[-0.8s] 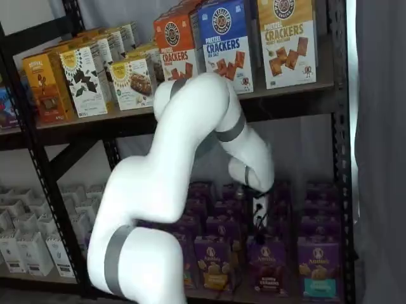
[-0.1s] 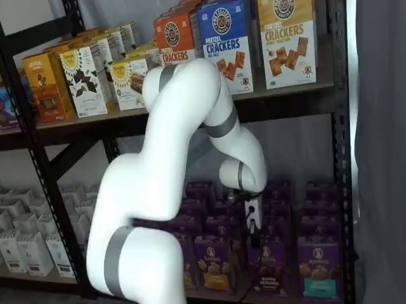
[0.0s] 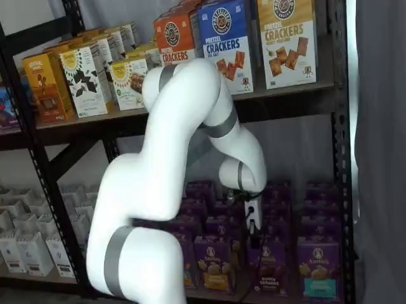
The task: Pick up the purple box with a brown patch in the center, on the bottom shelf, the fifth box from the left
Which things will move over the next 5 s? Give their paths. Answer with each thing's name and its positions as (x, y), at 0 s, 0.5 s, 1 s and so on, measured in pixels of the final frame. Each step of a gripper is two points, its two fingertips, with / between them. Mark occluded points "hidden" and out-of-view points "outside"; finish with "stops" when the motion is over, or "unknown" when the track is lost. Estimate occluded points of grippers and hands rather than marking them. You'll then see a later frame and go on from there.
gripper: (256, 245)/(258, 224) (257, 244)/(259, 224) (262, 247)/(264, 227) (264, 251)/(266, 231) (265, 254)/(267, 235) (265, 258)/(267, 239) (265, 258)/(266, 243) (265, 256)/(266, 245) stops

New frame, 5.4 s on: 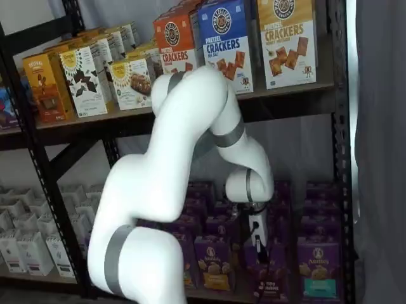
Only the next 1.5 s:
purple Annie's Bunny Grahams box with brown patch: (266, 269) (264, 272) (258, 275) (251, 276)
gripper: (263, 258)/(264, 251) (262, 263)/(262, 255) (257, 266)/(258, 258) (249, 265)/(250, 256)

